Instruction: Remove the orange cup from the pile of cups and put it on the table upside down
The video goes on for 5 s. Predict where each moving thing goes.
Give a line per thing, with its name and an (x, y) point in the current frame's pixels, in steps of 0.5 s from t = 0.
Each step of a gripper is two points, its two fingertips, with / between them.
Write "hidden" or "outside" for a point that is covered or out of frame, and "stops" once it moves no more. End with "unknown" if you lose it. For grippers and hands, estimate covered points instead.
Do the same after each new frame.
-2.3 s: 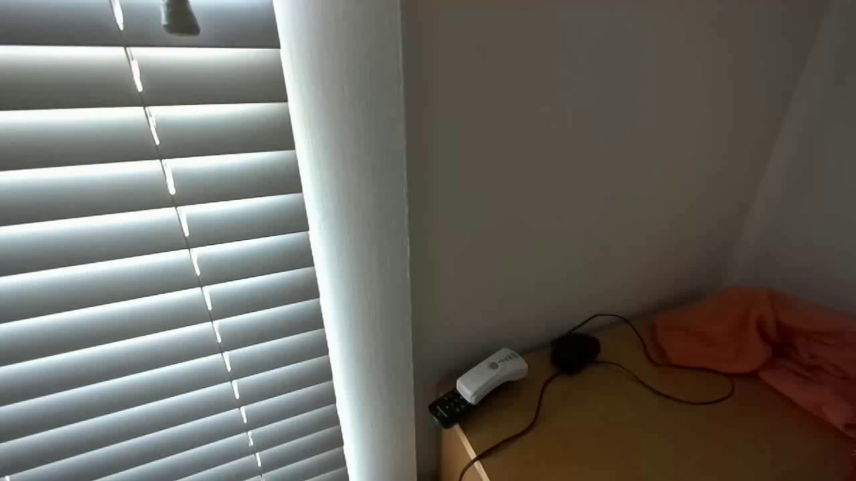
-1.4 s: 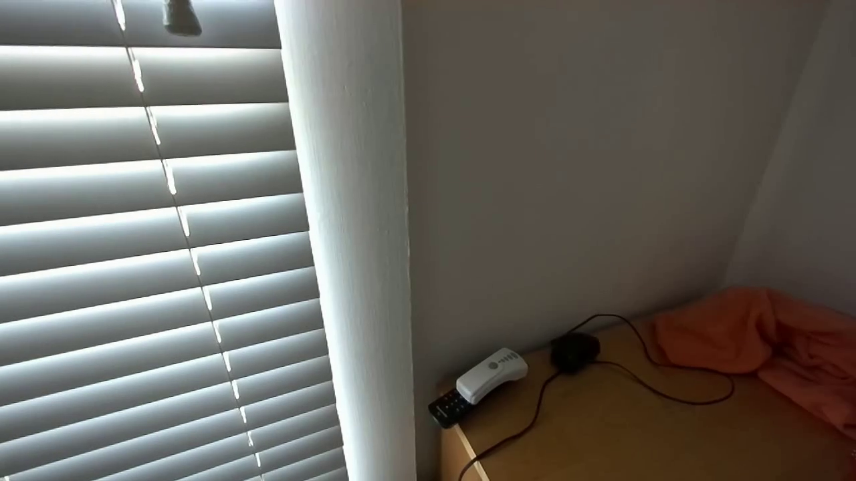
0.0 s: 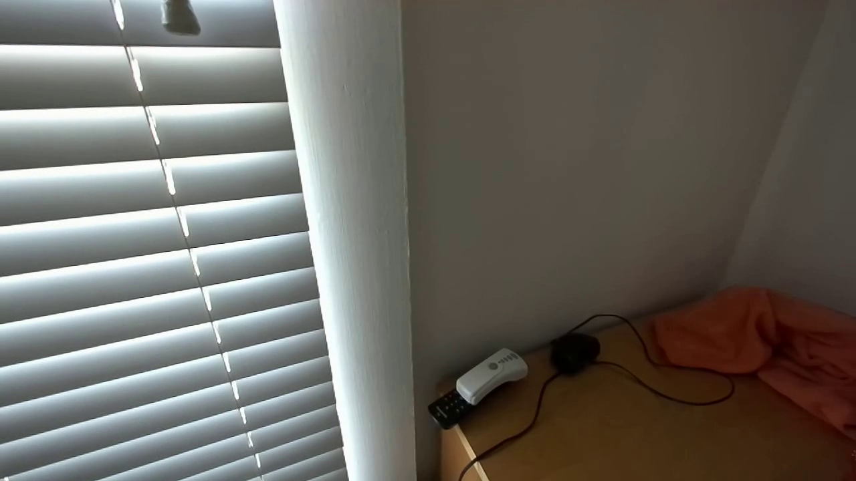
orange cup: hidden hidden hidden hidden hidden (843, 456) (836, 455) (833, 451) (830, 447) (827, 441) (825, 436)
blue cup: hidden hidden hidden hidden hidden (836, 466) (831, 466) (827, 463) (824, 460) (822, 454) (820, 450)
robot gripper: outside outside outside outside outside outside (849, 429)/(855, 436) (845, 424)/(855, 433) (839, 417)/(855, 429) (834, 410)/(855, 423) (833, 403)/(855, 418)

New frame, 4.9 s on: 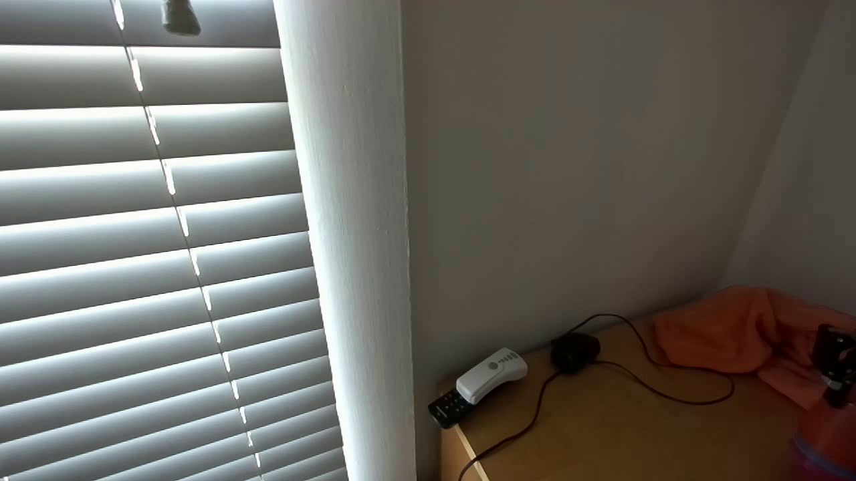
orange cup: (825, 436) (824, 438) (824, 440) (823, 441) (819, 450) (822, 444) (829, 428) (832, 413) (835, 390) (829, 399) (806, 422)
robot gripper: (833, 402)/(855, 417) (832, 406)/(855, 419) (832, 408)/(855, 422) (831, 411)/(855, 424) (826, 418)/(853, 430) (827, 413)/(853, 424) (833, 397)/(855, 410) (837, 382)/(855, 397) (846, 358)/(855, 374) (838, 370)/(855, 384) (809, 403)/(839, 411)

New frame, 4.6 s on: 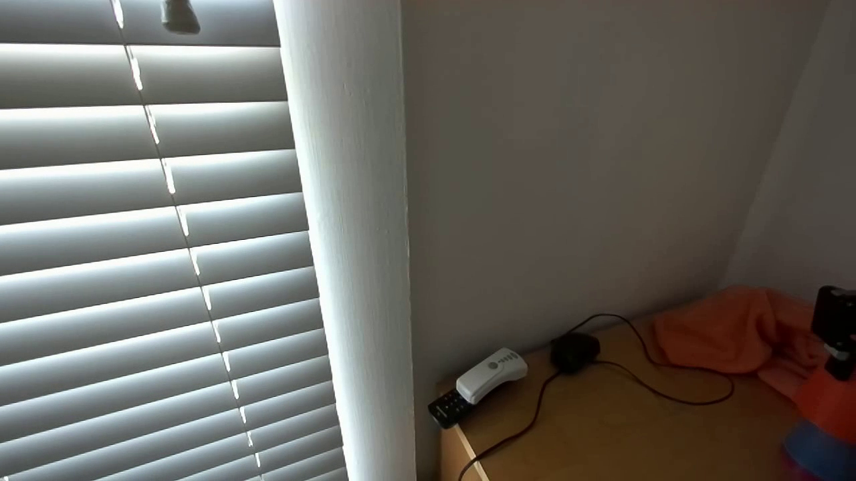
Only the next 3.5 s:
orange cup: (828, 402) (801, 427) (773, 452) (759, 462) (752, 461) stops
robot gripper: (836, 374)/(855, 387) (802, 410)/(835, 416) (768, 446)/(814, 445) (749, 456)/(806, 452) (741, 447)/(806, 443) (747, 434)/(816, 431) (768, 416)/(837, 417) (788, 400)/(855, 404)

